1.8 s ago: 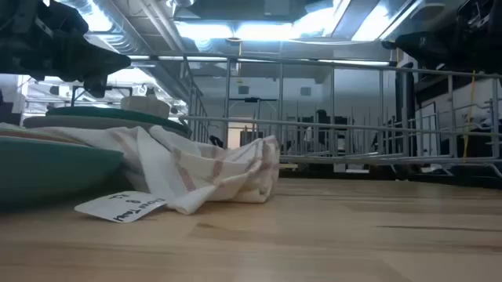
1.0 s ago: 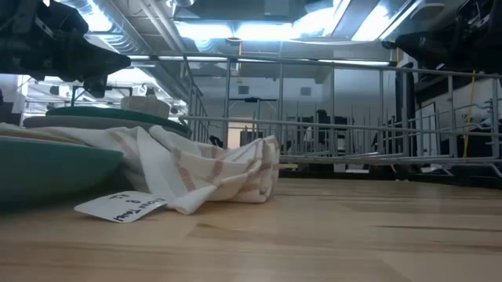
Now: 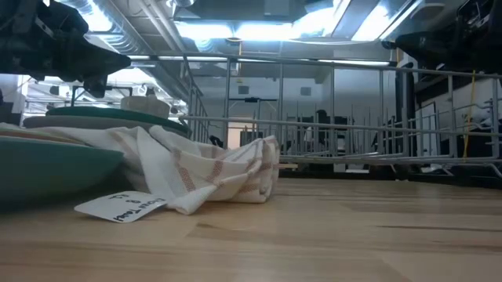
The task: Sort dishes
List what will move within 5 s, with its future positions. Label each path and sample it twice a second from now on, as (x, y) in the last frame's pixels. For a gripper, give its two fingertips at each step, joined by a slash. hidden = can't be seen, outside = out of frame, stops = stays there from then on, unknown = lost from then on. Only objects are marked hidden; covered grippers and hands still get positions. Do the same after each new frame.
white mug: (144, 118) (144, 118) (144, 118) (144, 118) (144, 118) (144, 118) (144, 118) (144, 118) (144, 116) (147, 94) (144, 97)
robot's left gripper: (127, 64)/(127, 64) (127, 62)/(127, 62) (134, 44)/(133, 42) (133, 53)/(135, 52) (121, 50)/(123, 50) (139, 83)/(141, 88) (143, 88)/(144, 91) (133, 98)/(131, 100) (131, 124)/(129, 125) (143, 100)/(143, 101) (144, 101)/(144, 101)

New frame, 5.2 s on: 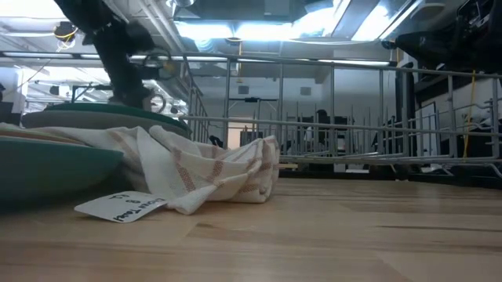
robot's left gripper: (139, 116)/(140, 117) (123, 146)/(123, 146) (125, 150)/(125, 150) (125, 150)/(125, 150) (124, 149)/(126, 150) (124, 144)/(127, 145) (127, 121)/(131, 120) (145, 106)/(146, 102) (147, 99)/(147, 93) (130, 103)/(125, 98) (119, 105)/(115, 102)

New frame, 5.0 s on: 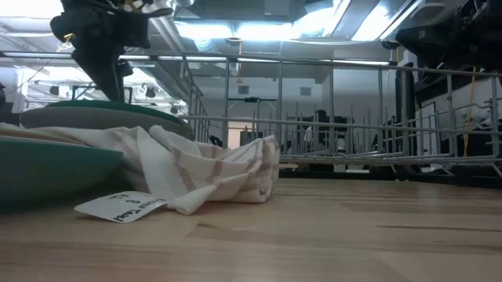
white shallow bowl: hidden hidden hidden hidden hidden hidden hidden (138, 88) (144, 74) stops
robot's left gripper: (119, 105)/(115, 102) (114, 105)/(110, 102) (111, 114)/(107, 112) (114, 133)/(110, 135) (122, 125)/(122, 125) (135, 97)/(135, 97) (139, 77)/(139, 77) (140, 62)/(140, 62) (145, 43)/(145, 43) stops
robot's right gripper: (396, 35)/(395, 38) (396, 35)/(395, 38) (396, 35)/(395, 38) (396, 35)/(395, 38) (396, 35)/(394, 38) (395, 31)/(394, 34) (371, 13)/(371, 15) (299, 22)/(300, 22) (253, 43)/(254, 43) (244, 38)/(245, 38) (239, 37)/(244, 35)

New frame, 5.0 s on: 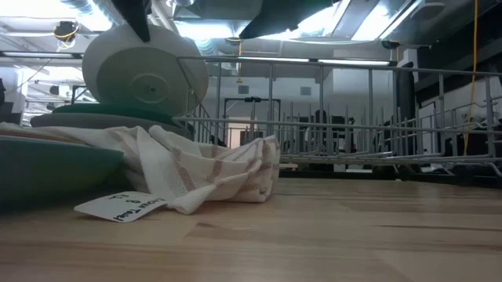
white shallow bowl: (145, 74) (145, 70) (144, 66) (151, 61) (155, 60) (168, 55) (184, 50) (199, 45) (257, 52) (314, 59) (348, 76)
robot's left gripper: (145, 43)/(145, 43) (142, 38)/(142, 38) (139, 34)/(139, 34) (140, 34)/(140, 34) (144, 34)/(141, 32) (159, 23)/(155, 21) outside outside outside outside outside
robot's right gripper: (239, 37)/(244, 35) (208, 32)/(210, 31) (186, 42)/(184, 41) (184, 45)/(184, 45) (183, 44)/(183, 44) (184, 47)/(184, 46) (181, 25)/(181, 25) (207, 17)/(208, 17) (251, 10)/(252, 11) (304, 24)/(305, 25) (330, 44)/(330, 44)

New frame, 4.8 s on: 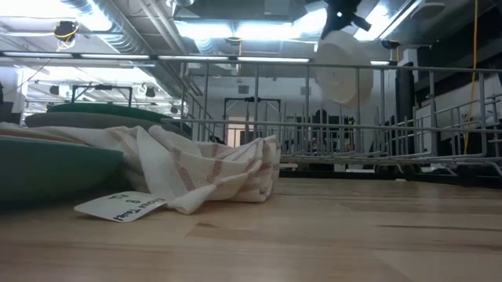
white shallow bowl: (344, 69) (354, 88) (352, 102) (353, 101) (358, 102) (359, 103) (357, 103) (356, 103) (355, 103) (359, 103) (363, 104)
robot's left gripper: outside outside outside outside outside outside outside (187, 5)/(187, 5) (238, 67)/(238, 68) (233, 112)/(233, 112) (231, 113)/(231, 113)
robot's right gripper: (322, 39)/(323, 40) (332, 63)/(333, 63) (325, 73)/(326, 74) (333, 76)/(334, 76) (339, 76)/(341, 76) (344, 78)/(346, 78) (346, 79)/(348, 80) (344, 79)/(345, 79) (347, 79)/(348, 79) (351, 80)/(353, 80) (361, 81)/(363, 82)

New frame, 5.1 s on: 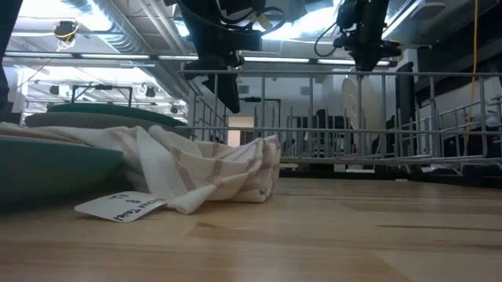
white shallow bowl: (364, 104) (365, 104) (368, 105) (368, 112) (370, 117) (372, 119) (374, 121) stops
robot's left gripper: (231, 113)/(231, 113) (231, 113)/(231, 113) (225, 115)/(225, 115) (223, 116)/(223, 116) (223, 116)/(222, 116) (222, 116)/(222, 116) (222, 116)/(222, 116) (222, 112)/(222, 112) (224, 97)/(224, 97) (221, 97)/(221, 97) (156, 67)/(156, 66)
robot's right gripper: (362, 82)/(365, 82) (366, 82)/(368, 82) (370, 82)/(377, 82) (369, 88)/(377, 88) (376, 101)/(384, 100) (376, 102)/(384, 102) (376, 103)/(386, 103) (373, 104)/(388, 103) (375, 103)/(388, 102) (374, 71)/(388, 69) (354, 44)/(366, 52)

